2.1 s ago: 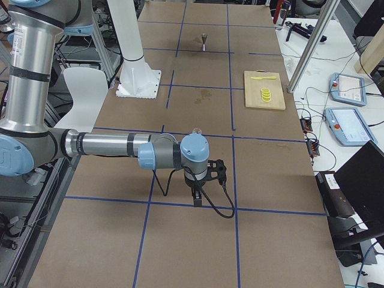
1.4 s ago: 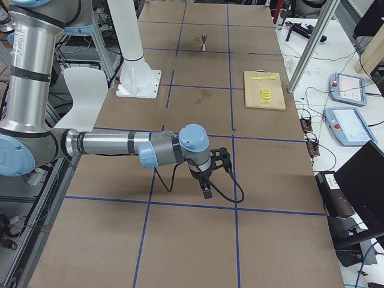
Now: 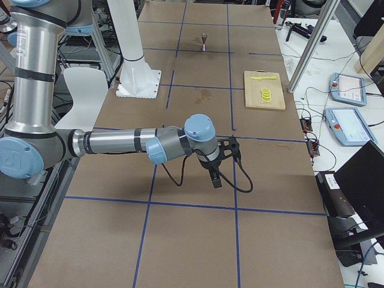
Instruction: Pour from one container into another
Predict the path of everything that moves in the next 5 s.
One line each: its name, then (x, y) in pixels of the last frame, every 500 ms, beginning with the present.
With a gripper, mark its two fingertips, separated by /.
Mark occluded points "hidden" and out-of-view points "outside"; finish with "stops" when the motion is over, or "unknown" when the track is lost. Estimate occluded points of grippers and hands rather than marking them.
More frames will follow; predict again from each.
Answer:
robot's left gripper: outside outside/(220, 3) (218, 6)/(211, 10) (214, 20)/(209, 24) (208, 27)/(205, 33) (206, 33)/(203, 38) (205, 36)/(202, 41) (205, 40)/(202, 46) (204, 41)/(201, 47) (204, 45)/(202, 48) (204, 46)/(203, 49)

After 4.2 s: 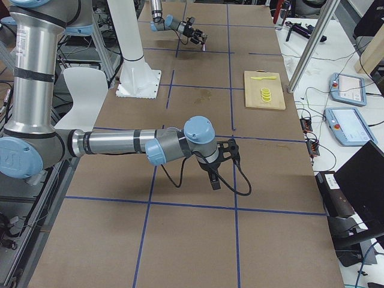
steel jigger: (204, 42) (204, 42) (204, 42) (204, 41) (203, 39) (203, 37) (208, 39) (216, 43) (221, 48) (218, 56) (216, 60)
robot's left gripper: (204, 42)/(201, 47) (204, 45)/(203, 49) (204, 45)/(203, 48) (204, 45)/(203, 46) (203, 44)/(202, 45) (202, 43)/(200, 44) (206, 41)/(204, 42) (214, 47)/(212, 47) (221, 55)/(218, 56) (217, 65)/(214, 66) (216, 68)/(213, 68)
robot's right gripper: (213, 166)/(217, 186) (213, 166)/(217, 186) (213, 166)/(218, 186) (213, 165)/(218, 185) (214, 165)/(218, 185) (214, 165)/(218, 185) (213, 165)/(218, 185) (215, 164)/(220, 184) (216, 162)/(221, 182) (217, 161)/(221, 181) (219, 136)/(219, 155)

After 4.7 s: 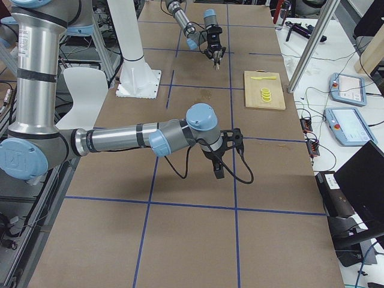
robot's right gripper: (219, 154)/(222, 174) (216, 122)/(215, 140) (207, 105)/(204, 120) (203, 106)/(199, 119) (201, 112)/(196, 124) (200, 118)/(197, 130) (199, 123)/(196, 135) (199, 127)/(196, 138) (199, 131)/(196, 141) (200, 134)/(198, 141) (200, 134)/(198, 141)

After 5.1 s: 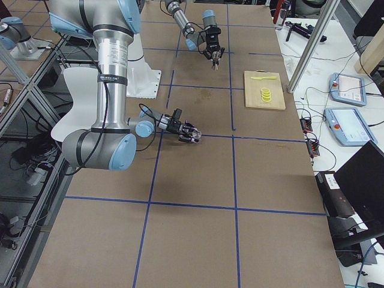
small clear glass cup: (197, 135) (198, 129) (200, 123) (202, 117) (208, 101) (213, 85) (214, 74) (215, 64) (215, 62) (216, 60) (216, 57)
robot's right gripper: (200, 134)/(198, 141) (200, 134)/(199, 140) (201, 128)/(199, 134) (205, 116)/(204, 122) (213, 98)/(213, 103) (216, 81)/(216, 85) (216, 67)/(218, 70) (217, 62)/(218, 65) (217, 62)/(219, 63) (218, 59)/(220, 60) (218, 59)/(220, 59)

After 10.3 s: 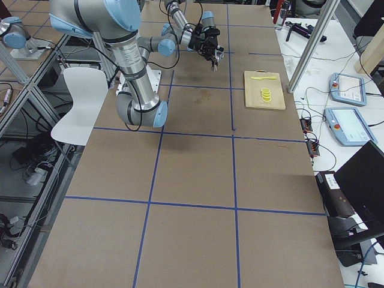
steel jigger: (215, 62) (215, 62) (215, 62) (215, 61) (216, 59) (218, 48) (219, 37) (217, 24) (215, 11) (216, 10) (213, 18)
robot's left gripper: (214, 68)/(211, 69) (214, 68)/(211, 69) (214, 68)/(211, 69) (214, 68)/(211, 69) (215, 67)/(212, 67) (219, 57)/(215, 58) (217, 45)/(214, 46) (211, 30)/(208, 31) (215, 16)/(213, 17) (217, 14)/(216, 15) (213, 24)/(212, 24)

